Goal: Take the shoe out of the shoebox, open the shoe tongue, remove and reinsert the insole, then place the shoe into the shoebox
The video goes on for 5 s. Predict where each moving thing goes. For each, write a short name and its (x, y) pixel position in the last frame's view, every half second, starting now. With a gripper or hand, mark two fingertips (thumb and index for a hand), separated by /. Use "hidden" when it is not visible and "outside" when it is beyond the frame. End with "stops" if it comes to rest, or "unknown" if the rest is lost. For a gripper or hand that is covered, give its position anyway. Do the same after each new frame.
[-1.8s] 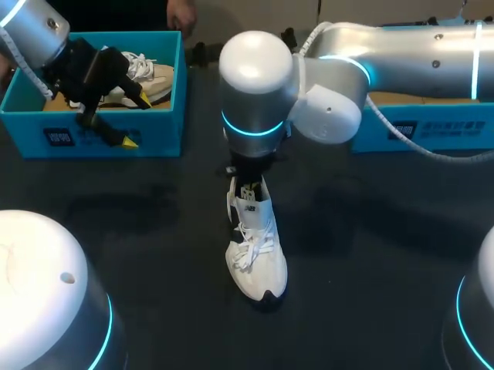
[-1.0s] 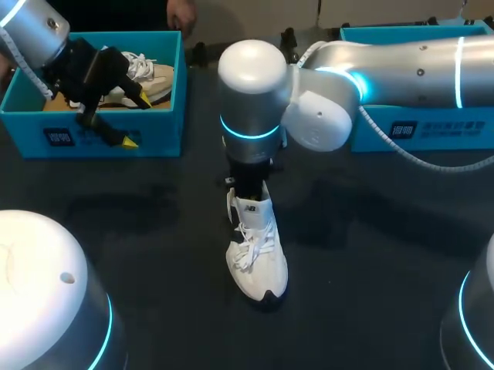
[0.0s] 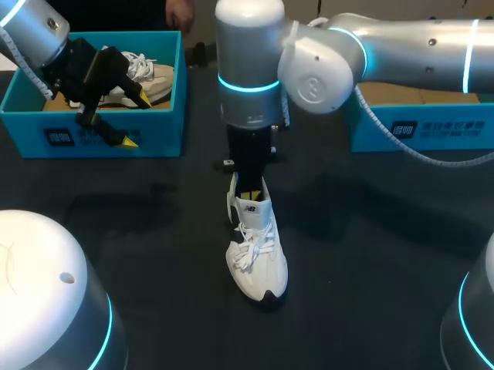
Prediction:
human hand on the right: (170, 27)/(183, 35) (131, 15)/(135, 28) (122, 9)/(118, 20) (118, 8)/(110, 14) (67, 13)/(63, 19) outside outside outside outside outside outside
robot's right gripper: (249, 200)/(249, 200) (248, 206)/(256, 206) (234, 211)/(272, 209) (231, 208)/(272, 206) (230, 205)/(273, 204) (216, 210)/(261, 211) (202, 198)/(248, 196) (206, 200)/(251, 198) (220, 219)/(266, 218) (240, 231)/(260, 231) (252, 225)/(261, 225)

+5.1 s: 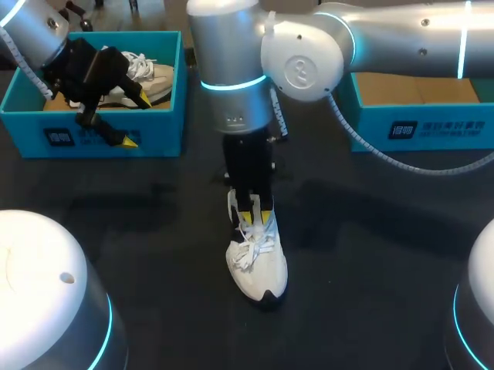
robot's right gripper: (254, 223)/(262, 223) (254, 221)/(267, 220) (255, 218)/(269, 217) (249, 208)/(265, 207) (252, 209)/(269, 208) (246, 202)/(258, 201) (251, 205)/(259, 205) (250, 204)/(263, 203) (239, 192)/(256, 183) (210, 203)/(237, 171) (224, 203)/(243, 169)

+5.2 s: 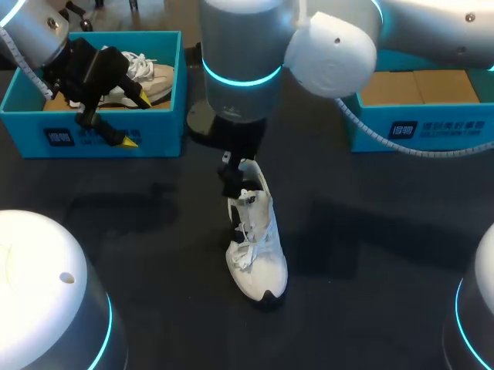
white New Balance sneaker: (256, 234) (256, 234) (256, 234) (256, 234) (256, 234) (257, 229) (262, 211) (271, 179) (274, 160) (274, 155) (301, 137)
robot's right gripper: (234, 198)/(248, 162) (247, 181)/(251, 146) (246, 178)/(246, 146) (249, 188)/(247, 156) (250, 186)/(248, 167) (249, 180)/(249, 175) (249, 160)/(248, 155) (248, 122)/(247, 117) (253, 97)/(252, 92) (254, 98)/(254, 93) (276, 82)/(275, 77)

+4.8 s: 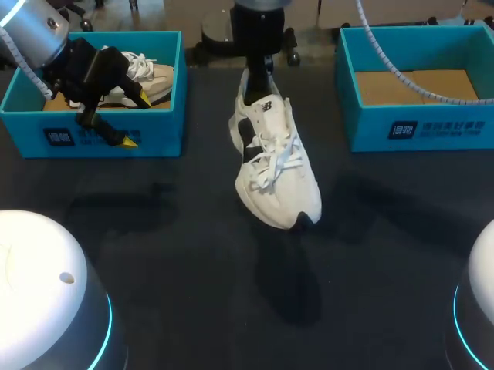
white New Balance sneaker: (274, 154) (341, 110) (403, 91) (448, 83) (453, 86) (475, 80) (483, 81) (470, 76) (452, 66) (443, 58) (440, 55)
robot's right gripper: (257, 96)/(256, 91) (314, 62)/(313, 57) (373, 50)/(371, 46) (416, 44)/(415, 40) (419, 46)/(418, 42) (457, 42)/(455, 38) (492, 39)/(492, 35) outside outside outside outside

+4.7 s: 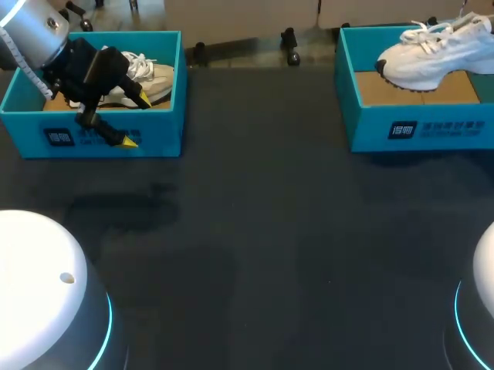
white New Balance sneaker: (442, 54) (439, 56) (437, 57) (437, 61) (437, 66) (435, 74) (431, 82) (431, 87) (430, 90) (432, 86) (433, 87)
robot's right gripper: outside outside outside outside outside outside (492, 81)/outside (491, 87)/outside (492, 89)/outside outside outside

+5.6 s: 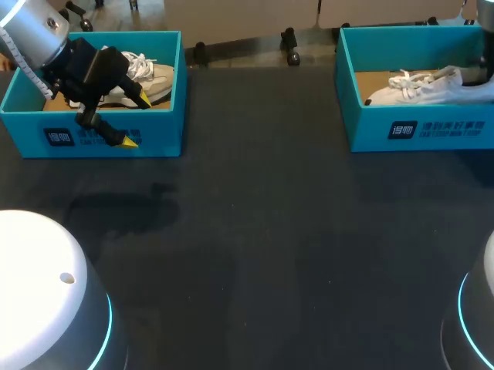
white New Balance sneaker: (435, 93) (435, 101) (433, 106) stops
robot's left gripper: (146, 110)/(134, 146) (146, 110)/(134, 146) (146, 110)/(134, 146) (146, 110)/(134, 146) (146, 110)/(134, 146) (146, 110)/(134, 146) (146, 110)/(134, 146) (146, 110)/(134, 146) (146, 109)/(134, 145) (132, 83)/(107, 118) (132, 61)/(99, 85)
robot's right gripper: outside outside (490, 108)/outside (490, 109)/outside (487, 104)/outside (488, 92)/outside (474, 84)/(492, 82) (452, 87)/(469, 84) (433, 100)/(452, 97) stops

